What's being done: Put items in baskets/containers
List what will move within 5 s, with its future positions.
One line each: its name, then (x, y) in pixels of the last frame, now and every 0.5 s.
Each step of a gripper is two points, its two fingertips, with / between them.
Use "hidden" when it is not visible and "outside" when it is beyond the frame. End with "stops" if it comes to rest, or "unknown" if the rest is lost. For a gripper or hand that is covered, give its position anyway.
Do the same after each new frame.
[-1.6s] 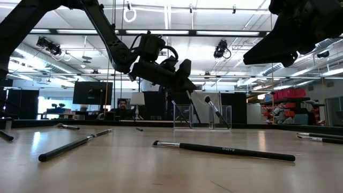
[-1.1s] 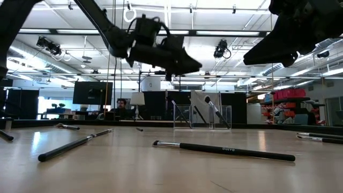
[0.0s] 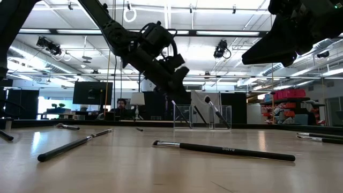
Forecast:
robot's left gripper: (190, 100)/(190, 100) (190, 92)/(190, 92) (197, 84)/(197, 84) (189, 94)/(189, 94) (188, 91)/(188, 91) (193, 94)/(193, 94) (187, 94)/(187, 94) (185, 89)/(186, 89) (191, 94)/(191, 94) (190, 96)/(190, 96) (193, 92)/(193, 92)

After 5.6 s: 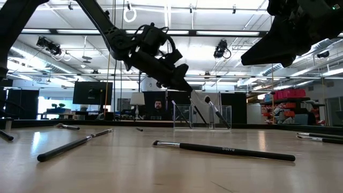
black brush with silver ferrule: (333, 141) (333, 141) (333, 141) (333, 141) (331, 141) (320, 123) (295, 76) (263, 18) (241, 30) (213, 46) (178, 78)
robot's left gripper: (191, 91)/(191, 91) (194, 64)/(194, 64) (183, 75)/(183, 75) (182, 85)/(182, 85) (182, 83)/(182, 83) (188, 80)/(188, 80) (206, 64)/(207, 56) (247, 4)/outside outside (212, 36)/(213, 35) (177, 74)/(178, 74)
robot's right gripper: (242, 59)/(242, 62) (260, 88)/(261, 90) (329, 120)/(321, 122) outside/(337, 138) outside (317, 139)/(317, 139) (269, 52)/(269, 52) (245, 3)/(245, 3) (246, 3)/(245, 4) (262, 18)/(262, 24) (255, 39)/(255, 44)

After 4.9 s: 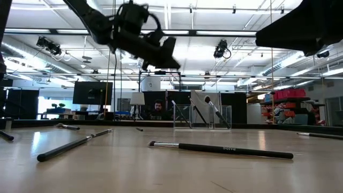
black brush with silver ferrule: (178, 71) (178, 104) (178, 110) stops
black brush with silver ferrule: (328, 136) (328, 136) (328, 136) (328, 136) (328, 136) (328, 136) (327, 136) (321, 134) (315, 131) (304, 114) (278, 38)
robot's left gripper: (179, 67)/(180, 66) (177, 97)/(178, 97) (175, 100)/(178, 99) (181, 85)/(187, 80) (178, 66)/(182, 64) (214, 79)/(220, 76) (220, 92)/(227, 89) (220, 91)/(227, 89) (220, 91)/(227, 89) (219, 91)/(226, 89) (237, 61)/(242, 58)
robot's right gripper: (257, 37)/(256, 43) (253, 40)/(253, 45) (253, 40)/(253, 45) (253, 40)/(253, 45) (258, 40)/(258, 48) (305, 115)/(313, 114) (308, 132)/(321, 131) (313, 142)/(319, 142) (313, 141)/(313, 141) (292, 122)/(292, 122) (258, 40)/(258, 40)

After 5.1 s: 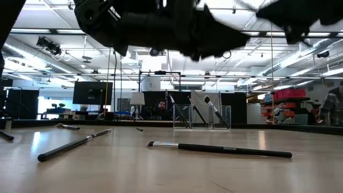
black brush with silver ferrule: (273, 23) (259, 36) (245, 49) (239, 63) (244, 77) (238, 77) (223, 71) (221, 88) (219, 106) (219, 113) (219, 114)
robot's left gripper: (245, 41)/(249, 35) outside (250, 5)/(251, 3) (234, 50)/(235, 49) (234, 51)/(235, 50) (217, 36)/(219, 30) (185, 74)/(187, 70) (174, 76)/(177, 72) (174, 76)/(177, 73) (174, 76)/(177, 73) (176, 71)/(178, 67)
robot's right gripper: (259, 15)/(259, 15) outside (261, 22)/(258, 26) (242, 63)/(239, 71) (222, 69)/(222, 71) (225, 76)/(226, 77) (207, 62)/(208, 62) (206, 93)/(206, 93) (211, 104)/(213, 104) (208, 71)/(213, 73) (219, 55)/(217, 59)

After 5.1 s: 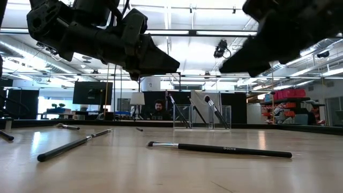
black Solve angled brush: (220, 150) (220, 150) (215, 146) (214, 144) (231, 83) (248, 23) hidden hidden (187, 53) (187, 68) (186, 70)
robot's left gripper: (176, 70)/(179, 65) (175, 65)/(177, 60) (173, 66)/(174, 61) (174, 67)/(175, 62) (174, 66)/(175, 61) (176, 40)/(172, 33) outside outside (187, 46)/(187, 44) (187, 54)/(187, 53) (186, 41)/(187, 32)
robot's right gripper: (223, 67)/(220, 72) (210, 152)/(201, 145) (225, 171)/(223, 164) (224, 165)/(223, 165) (240, 120)/(240, 120) (240, 21)/(239, 21) outside outside (197, 53)/(201, 58) (177, 65)/(183, 69) (185, 75)/(186, 75)

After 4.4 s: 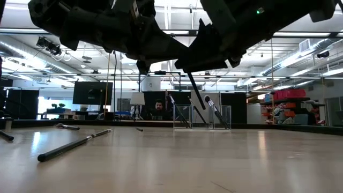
black Solve angled brush: (187, 68) (186, 70) (185, 72) (188, 82) (196, 102) (199, 111) stops
robot's left gripper: (187, 53)/(187, 52) (189, 44)/(190, 38) (161, 71)/(161, 64) (162, 96)/(163, 92) (163, 94)/(164, 90) (163, 94)/(164, 90) (164, 93)/(165, 89) (147, 89)/(147, 84) (82, 116)/(87, 118) (59, 117)/(76, 123) (61, 125)/(79, 129)
robot's right gripper: (177, 65)/(184, 70) (180, 72)/(181, 73) (186, 68)/(186, 68) (184, 81)/(184, 81) (188, 97)/(189, 97) (191, 97)/(196, 96) (193, 87)/(195, 88) (196, 81)/(196, 81) (213, 71)/(214, 71) (220, 89)/(220, 89) (212, 99)/(212, 99)

